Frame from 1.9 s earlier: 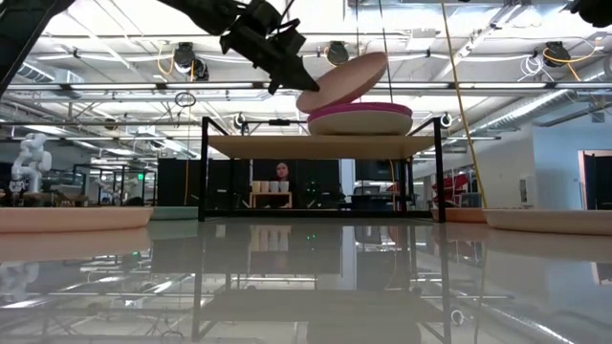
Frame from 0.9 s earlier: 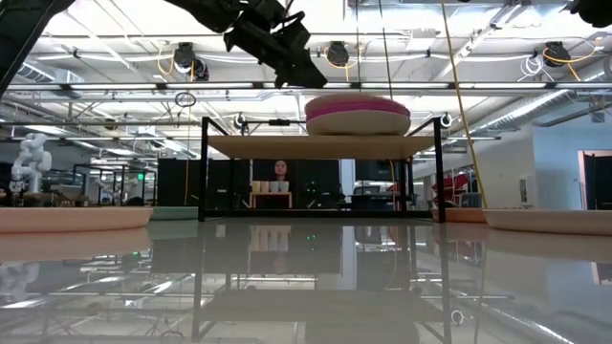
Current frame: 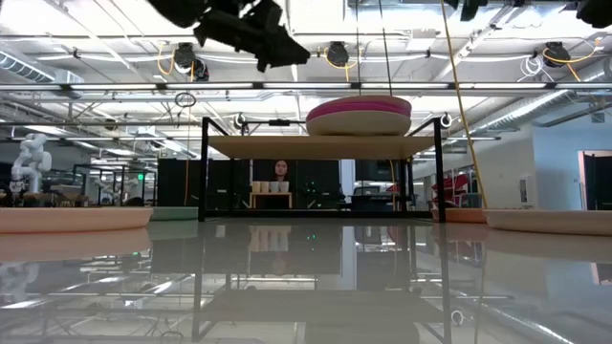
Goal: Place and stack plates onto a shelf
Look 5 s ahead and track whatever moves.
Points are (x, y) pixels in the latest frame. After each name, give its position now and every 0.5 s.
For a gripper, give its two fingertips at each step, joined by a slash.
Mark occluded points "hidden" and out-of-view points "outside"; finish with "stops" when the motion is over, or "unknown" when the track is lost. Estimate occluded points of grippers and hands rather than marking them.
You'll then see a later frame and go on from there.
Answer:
robot's left gripper: (306, 61)/(309, 56) (292, 95)/(295, 90) (291, 106)/(295, 102) (277, 67)/(281, 62) (241, 39)/(244, 32) (223, 45)/(224, 38) (223, 47)/(225, 40) (223, 53)/(225, 46) (225, 50)/(226, 43) (230, 55)/(230, 47) (230, 56)/(230, 47)
robot's right gripper: outside outside outside outside (336, 74)/(337, 74) (334, 113)/(335, 113) (341, 116)/(343, 115) (371, 67)/(371, 67) (459, 106)/(458, 108) (495, 176)/(492, 179) (508, 176)/(506, 180)

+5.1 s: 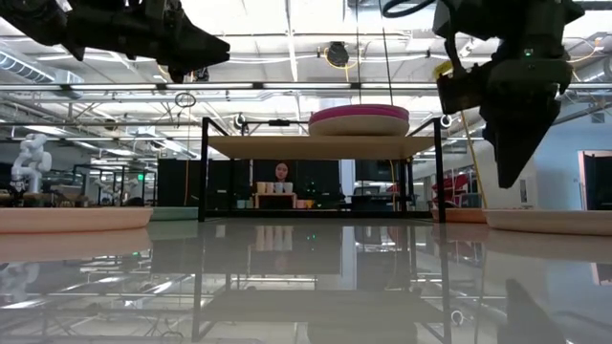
beige plate: (558, 222) (558, 222) (558, 222) (506, 187) (419, 130) (346, 72) (295, 37) (268, 72) (265, 109) (265, 122) (267, 128)
robot's left gripper: (230, 56)/(230, 47) (230, 60)/(229, 51) (229, 63)/(229, 55) (229, 64)/(228, 56) (229, 62)/(229, 54) (210, 39)/(210, 31) (205, 38)/(206, 33) (205, 42)/(206, 37) (204, 48)/(205, 43) stops
robot's right gripper: (504, 177)/(503, 181) (510, 191)/(509, 192) (521, 216)/(520, 215) (539, 213)/(539, 213) (457, 108)/(457, 108) (352, 40)/(352, 40) (296, 7)/(296, 7) (271, 72)/(271, 72) (261, 105)/(261, 105) (265, 110)/(266, 111) (272, 117)/(275, 117)

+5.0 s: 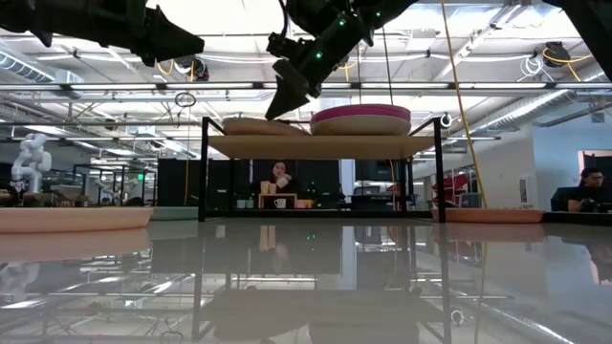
peach plate: (71, 220) (71, 220) (71, 220) (71, 220) (81, 219) (84, 219) (114, 192) (152, 159) (190, 126) (248, 79) (272, 86)
robot's left gripper: (204, 49)/(205, 44) (200, 67)/(202, 63) (164, 136)/(165, 136) (150, 187)/(142, 188) (145, 211)/(130, 215) (169, 197)/(155, 201) (168, 217)/(154, 220) (174, 207)/(173, 207) (210, 124)/(210, 124) (253, 41)/(253, 41) (254, 83)/(254, 83)
robot's right gripper: (272, 117)/(275, 117) (270, 59)/(273, 62) outside outside outside outside outside outside outside outside outside

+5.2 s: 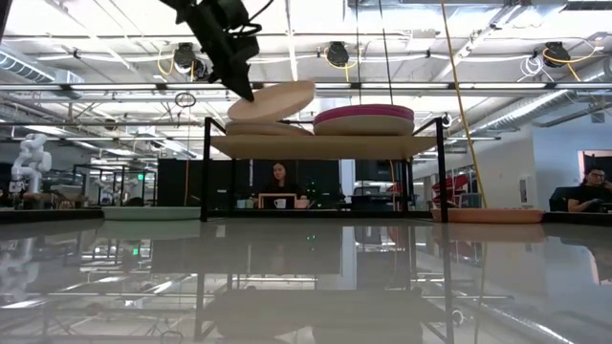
peach plate: (272, 103) (273, 117) (270, 124) stops
orange plate: (488, 216) (488, 216) (488, 216) (488, 216) (488, 216) (488, 216) (488, 216) (488, 216) (488, 216) (489, 216) (501, 217)
robot's left gripper: (252, 100)/(253, 100) (253, 103)/(254, 102) (248, 90)/(253, 88) (232, 8)/(236, 1) (208, 20)/(212, 12) (211, 52)/(214, 43) (213, 64)/(215, 53) (213, 64)/(215, 54) (213, 69)/(215, 59) stops
robot's right gripper: outside outside outside outside outside (417, 78)/(418, 78) (470, 154)/(470, 152) (492, 181)/(494, 175) (495, 208)/(499, 199) (497, 221)/(504, 215) (488, 220)/(489, 220)

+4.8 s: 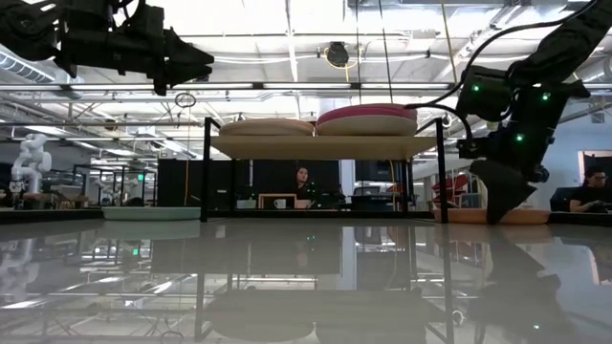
orange plate: (491, 216) (515, 218) (518, 198) (422, 88) (395, 21) (348, 8) (321, 46) (295, 84) (268, 122) stops
robot's left gripper: (213, 69)/(215, 59) (213, 69)/(215, 59) (213, 69)/(215, 59) (213, 72)/(215, 60) (212, 66)/(215, 54) (212, 60)/(214, 47) (212, 57)/(214, 45) (212, 57)/(214, 44) (212, 58)/(214, 46) (212, 61)/(214, 48) (192, 107)/(198, 104)
robot's right gripper: (493, 221)/(496, 220) (490, 221)/(490, 221) (508, 183)/(508, 184) (445, 21)/(445, 21) outside outside outside (262, 72)/(262, 72) (260, 87)/(262, 89) (276, 12)/(280, 21) outside

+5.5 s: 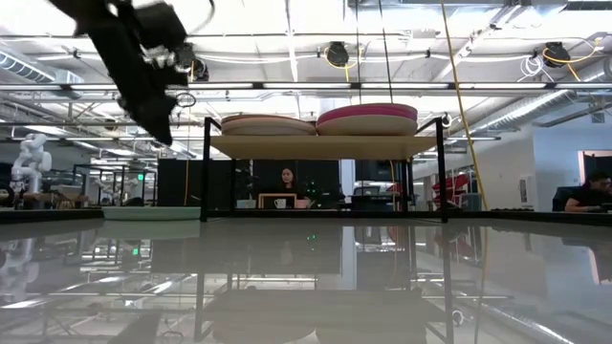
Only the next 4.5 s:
mint green plate: (153, 213) (153, 213) (188, 199) (190, 209) (189, 211) (187, 213) (169, 209) (151, 172) (185, 115) (225, 82)
robot's left gripper: (167, 142)/(172, 146) (158, 189)/(161, 195) (141, 216)/(144, 221) (148, 206)/(150, 212) (158, 203)/(152, 211) (165, 206)/(161, 214) (165, 214)/(165, 214) (157, 181)/(157, 181) (186, 97)/(186, 97) (233, 84)/(233, 84)

